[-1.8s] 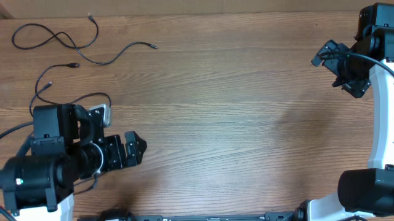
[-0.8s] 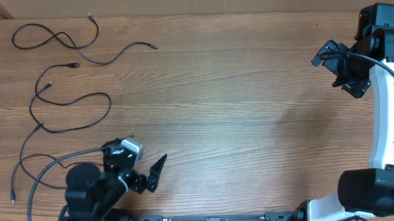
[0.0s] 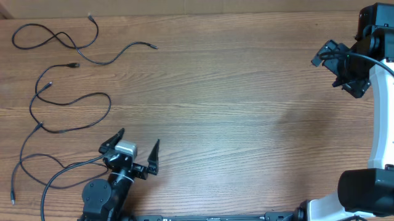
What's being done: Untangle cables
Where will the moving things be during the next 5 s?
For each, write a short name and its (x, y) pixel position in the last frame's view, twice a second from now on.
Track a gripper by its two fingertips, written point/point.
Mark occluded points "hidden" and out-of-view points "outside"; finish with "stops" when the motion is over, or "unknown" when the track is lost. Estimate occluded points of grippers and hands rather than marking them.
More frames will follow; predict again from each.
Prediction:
robot's left gripper: (125, 130)/(158, 139) (114, 127)/(148, 132) (100, 130)/(134, 125) (106, 129)/(140, 129) (102, 131)/(136, 128) stops
robot's right gripper: (316, 64)/(344, 86) (316, 64)/(344, 86) (316, 64)/(344, 86) (316, 64)/(344, 86) (316, 64)/(344, 86) (316, 64)/(344, 86) (316, 64)/(344, 86) (316, 64)/(344, 86) (316, 64)/(344, 86) (316, 65)/(344, 87) (324, 54)/(355, 76)

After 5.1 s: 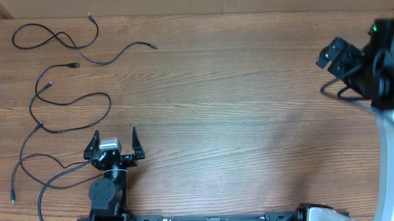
robot's right gripper: (325, 54)/(356, 75) (313, 85)/(343, 101) (311, 108)/(347, 112) (308, 114)/(344, 117) (297, 119)/(331, 117) (284, 123)/(318, 117) (283, 125)/(315, 121) stops

